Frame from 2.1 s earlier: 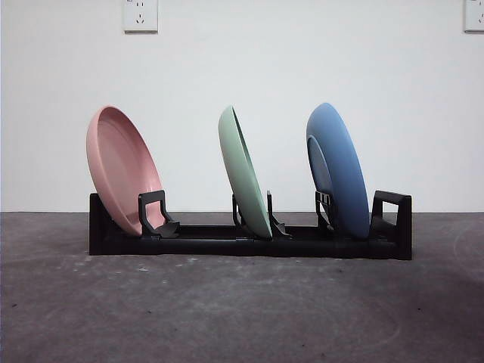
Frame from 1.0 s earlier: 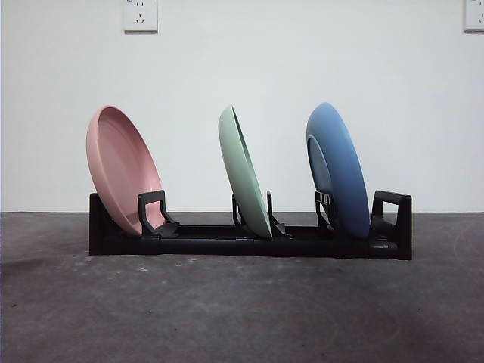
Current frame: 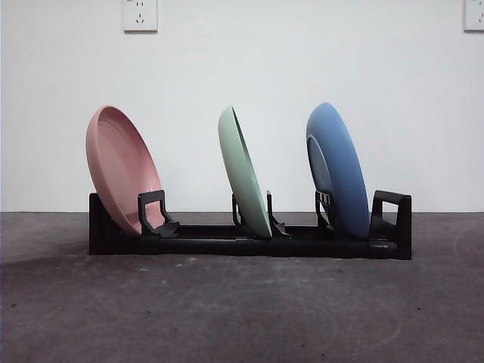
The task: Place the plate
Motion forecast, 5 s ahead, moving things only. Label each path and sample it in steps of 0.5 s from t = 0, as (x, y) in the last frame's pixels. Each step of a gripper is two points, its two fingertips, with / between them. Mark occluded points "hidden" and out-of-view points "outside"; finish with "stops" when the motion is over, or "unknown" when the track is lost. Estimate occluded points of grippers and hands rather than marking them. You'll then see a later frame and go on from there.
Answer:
blue plate: (339, 171) (339, 171) (339, 171) (339, 171) (339, 171) (339, 171) (339, 171) (336, 169) (334, 156) (346, 98) (393, 34)
right gripper: outside outside outside outside (361, 0)/(391, 58) (294, 73)/(339, 116) (304, 103)/(331, 116) (309, 110)/(319, 111) (310, 96)/(320, 97) (315, 50)/(325, 50) outside

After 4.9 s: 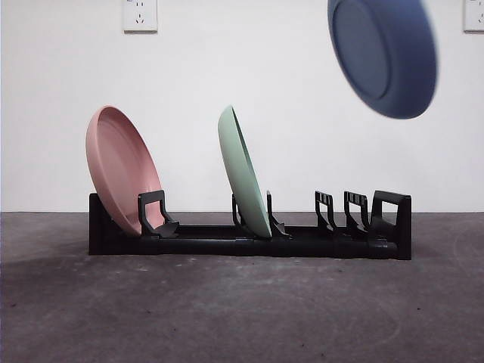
blue plate: (383, 43) (420, 12) (413, 38) (360, 118) (283, 214) (268, 281) (263, 298) (261, 305) stops
left gripper: outside outside outside outside outside outside outside outside outside (59, 73)/(126, 62) (71, 98)/(123, 127)
right gripper: outside outside outside (280, 53)/(299, 48) (190, 194)/(206, 181) (176, 291)/(193, 268) (155, 303)/(216, 257) (198, 175)/(269, 171) (318, 34)/(375, 69) (431, 0)/(476, 15) outside

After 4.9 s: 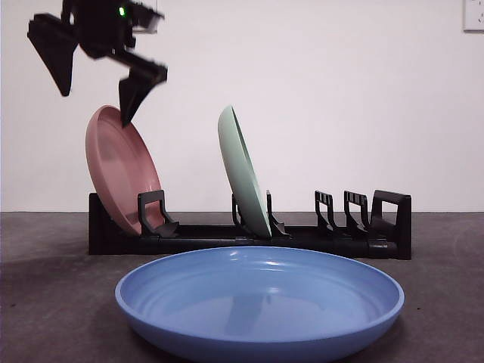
pink plate: (125, 171) (125, 171) (125, 171) (125, 171) (122, 170) (117, 145) (118, 93) (150, 36) (168, 4) (160, 0) (179, 161)
left gripper: (66, 95)/(124, 126) (84, 105)/(122, 128) (94, 110)/(116, 127) (92, 114)/(107, 126) (91, 113)/(101, 121) (91, 85)/(99, 92) (86, 35)/(94, 44) outside outside outside (97, 163)/(113, 154)

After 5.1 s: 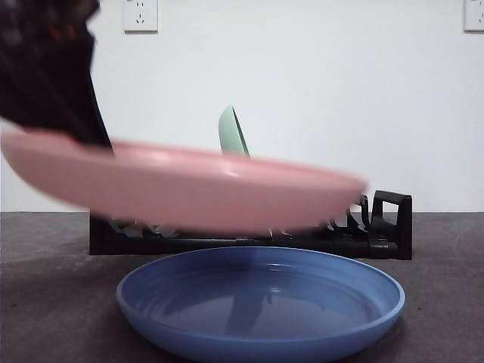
pink plate: (181, 184) (226, 224) (258, 252) (261, 274) (260, 289) stops
left gripper: (97, 163)/(113, 154) (128, 207)/(143, 201) (151, 237)/(164, 232) (142, 242)/(184, 226) (105, 187)/(180, 149) (52, 92)/(124, 31) outside outside outside outside outside
right gripper: outside outside outside outside outside outside outside outside (281, 0)/(315, 48) (227, 24)/(263, 79) (207, 78)/(242, 116)

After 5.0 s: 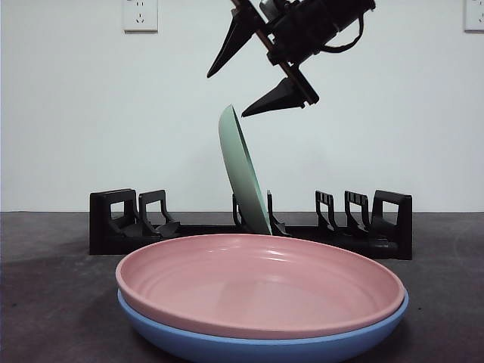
green plate: (244, 172) (244, 172) (244, 171) (240, 146) (244, 75) (294, 47) (313, 43) (267, 126) (270, 243) (266, 249) (260, 278)
right gripper: (207, 77)/(242, 116) (211, 104)/(241, 134) (215, 116)/(232, 122) (216, 90)/(230, 89) (216, 14)/(230, 13) outside outside (165, 95)/(184, 85) (173, 254)/(190, 234) (168, 263)/(199, 233) (144, 245)/(261, 183)

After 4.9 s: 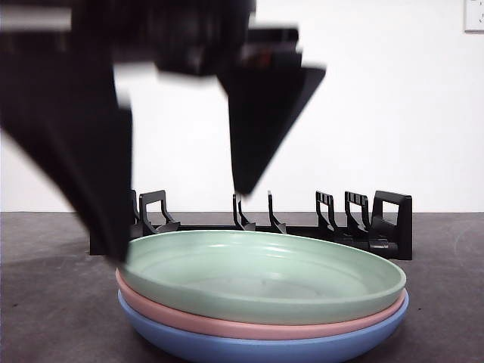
right gripper: (121, 265)/(244, 196) (304, 103)/(382, 91) (420, 0)/(470, 25) outside outside outside outside outside outside outside outside

